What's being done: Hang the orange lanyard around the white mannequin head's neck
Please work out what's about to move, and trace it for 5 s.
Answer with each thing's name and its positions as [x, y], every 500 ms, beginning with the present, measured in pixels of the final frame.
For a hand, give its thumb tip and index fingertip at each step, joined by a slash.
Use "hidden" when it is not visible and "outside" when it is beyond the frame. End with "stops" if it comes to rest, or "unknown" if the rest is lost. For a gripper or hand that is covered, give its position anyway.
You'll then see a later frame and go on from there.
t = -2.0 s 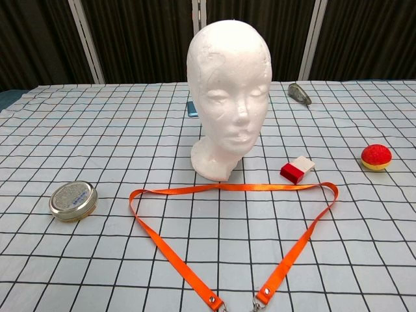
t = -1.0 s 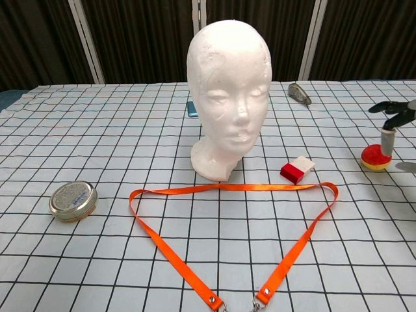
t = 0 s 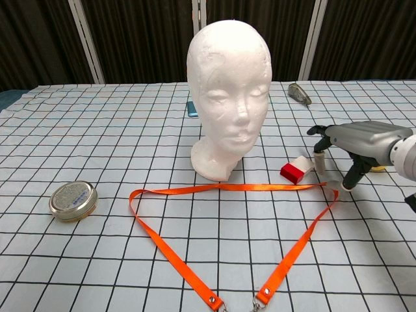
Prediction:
left robot hand: outside outside outside outside [82, 170]/[95, 142] [130, 184]/[139, 163] [147, 193]/[155, 179] [149, 194]/[155, 186] [151, 193]/[155, 189] [151, 191]/[153, 189] [148, 179]/[151, 177]
right robot hand: [327, 184]/[321, 174] [322, 188]/[316, 180] [320, 188]/[316, 182] [323, 184]/[321, 180] [323, 178]/[322, 175] [323, 171]/[322, 168] [325, 168]/[324, 166] [324, 168]/[324, 166] [325, 169]/[324, 167] [326, 169]/[325, 166] [330, 164]/[328, 162]

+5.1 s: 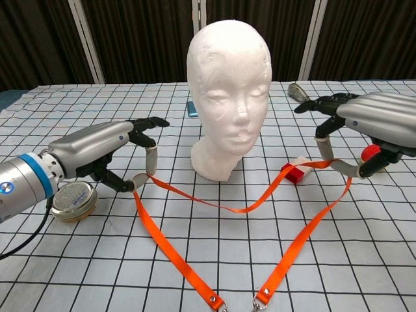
orange lanyard with clear badge holder: [240, 244] [241, 220] [235, 162] [233, 104] [231, 91] [228, 88] [230, 131] [231, 157] stops
left robot hand: [147, 176]/[150, 174] [140, 122]/[144, 120] [140, 76]/[143, 73] [140, 39]/[143, 36] [150, 25]/[152, 21] [144, 25]/[145, 20] [145, 55]/[141, 31] [115, 72]/[114, 26] [83, 76]/[88, 21] outside outside
right robot hand: [331, 163]/[329, 161] [341, 130]/[337, 127] [320, 42]/[316, 41] [321, 0]/[316, 0] outside outside [307, 23]/[312, 0] [341, 21]/[346, 0] [386, 50]/[367, 34] [369, 125]/[316, 116] [301, 175]/[255, 173]

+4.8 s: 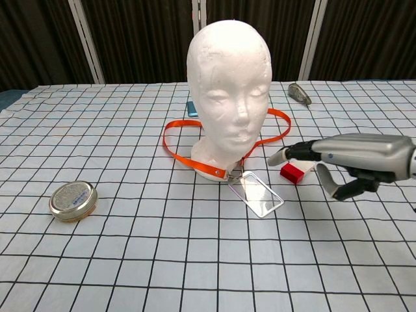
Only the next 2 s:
orange lanyard with clear badge holder: [229, 157] [229, 157] [233, 165] [243, 190] [248, 205]
right robot hand: [319, 166]/[268, 163] [274, 188]/[235, 187] [283, 196]/[246, 204] [305, 234]/[260, 249] [317, 257]/[269, 276]

